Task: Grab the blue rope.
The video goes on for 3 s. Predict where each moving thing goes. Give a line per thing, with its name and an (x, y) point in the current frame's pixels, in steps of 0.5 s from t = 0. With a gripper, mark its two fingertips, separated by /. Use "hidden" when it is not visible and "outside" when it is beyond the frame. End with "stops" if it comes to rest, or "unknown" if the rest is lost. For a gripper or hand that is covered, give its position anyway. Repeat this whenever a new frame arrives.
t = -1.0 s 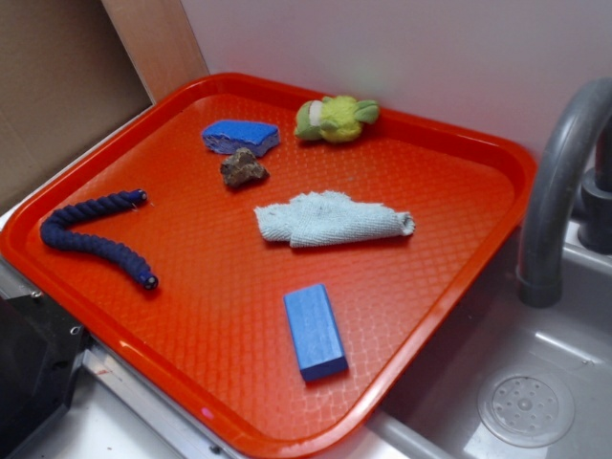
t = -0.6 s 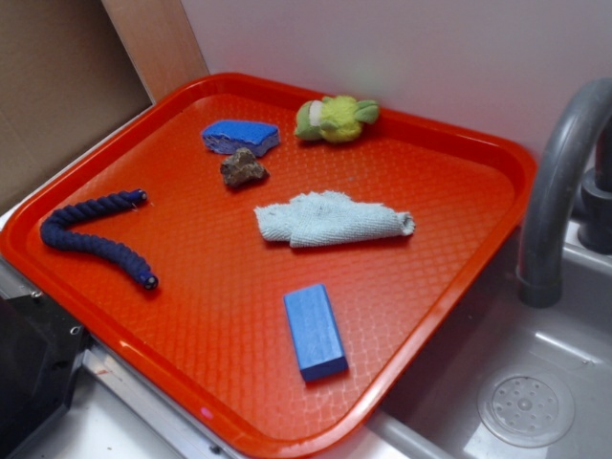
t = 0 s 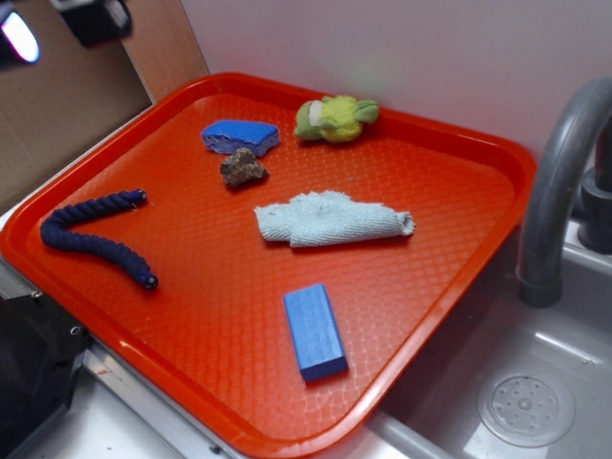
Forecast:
dark blue rope: (94, 234) (94, 234) (94, 234) (97, 232) (101, 228) (116, 200) (187, 143)
robot's right gripper: (35, 54)/(110, 34) (56, 168)/(133, 136) (83, 232)/(156, 202) (125, 267)/(195, 243) (140, 271)/(189, 260) (133, 212)/(160, 214) (167, 67)/(192, 74)

